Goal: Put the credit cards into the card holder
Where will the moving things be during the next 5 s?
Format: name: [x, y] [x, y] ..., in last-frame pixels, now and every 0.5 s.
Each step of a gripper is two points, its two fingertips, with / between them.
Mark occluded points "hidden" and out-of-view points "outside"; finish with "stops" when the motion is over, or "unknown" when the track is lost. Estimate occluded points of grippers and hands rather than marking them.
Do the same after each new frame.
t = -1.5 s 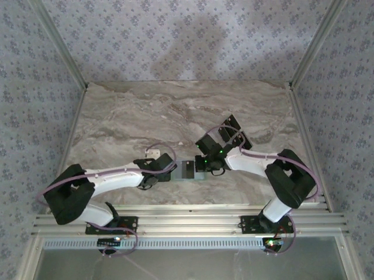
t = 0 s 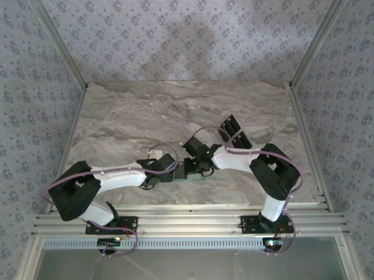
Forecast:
robot's right gripper: [189, 169]/[190, 169] [196, 168]/[197, 168] [189, 163]/[190, 163] [188, 166]/[189, 166] [184, 165]/[185, 165] [188, 166]/[189, 165] [193, 171]/[195, 171] [185, 167]/[187, 167] [184, 169]/[186, 169] [182, 163]/[186, 163] [191, 156]/[198, 155]

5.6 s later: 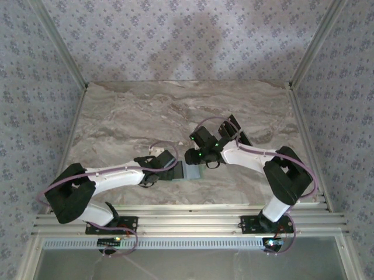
robot's left gripper: [147, 169]/[167, 170] [147, 170]/[168, 171] [148, 170]/[168, 171] [148, 170]/[168, 171] [150, 169]/[171, 170] [160, 169]/[181, 173] [166, 167]/[186, 171] [164, 168]/[184, 172] [163, 169]/[183, 172] stops
robot's right gripper: [188, 159]/[196, 158] [189, 162]/[196, 161] [187, 162]/[195, 161] [181, 164]/[189, 163] [180, 163]/[188, 163] [180, 164]/[187, 163] [179, 164]/[187, 163] [180, 163]/[188, 163] [189, 161]/[197, 162] [186, 163]/[194, 164] [183, 164]/[191, 165]

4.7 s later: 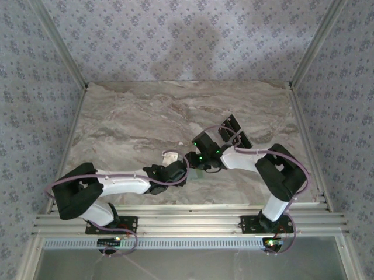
robot's left gripper: [161, 169]/[182, 173] [161, 169]/[181, 173] [152, 169]/[172, 171] [143, 172]/[164, 172] [145, 171]/[166, 171] [147, 167]/[168, 167] stops
robot's right gripper: [185, 164]/[193, 165] [180, 164]/[188, 165] [173, 163]/[181, 164] [166, 166]/[174, 166] [186, 140]/[195, 140] [215, 133]/[224, 131] [220, 134]/[228, 132] [219, 134]/[227, 131] [219, 133]/[226, 131] [220, 133]/[226, 131] [222, 133]/[225, 132]

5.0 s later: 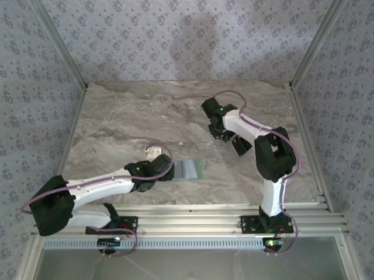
black credit card: [224, 134] [224, 134] [224, 134] [223, 133] [225, 133] [220, 131] [210, 132] [199, 147] [187, 161] [188, 164] [190, 166]
robot's right gripper: [222, 133]/[225, 132] [221, 132]/[225, 131] [221, 130]/[224, 129] [222, 131]/[225, 129] [223, 130]/[224, 130] [223, 129]/[223, 129] [208, 129]/[209, 129] [200, 155]/[200, 155] [189, 157]/[189, 157] [189, 161]/[189, 161] [192, 163]/[192, 163]

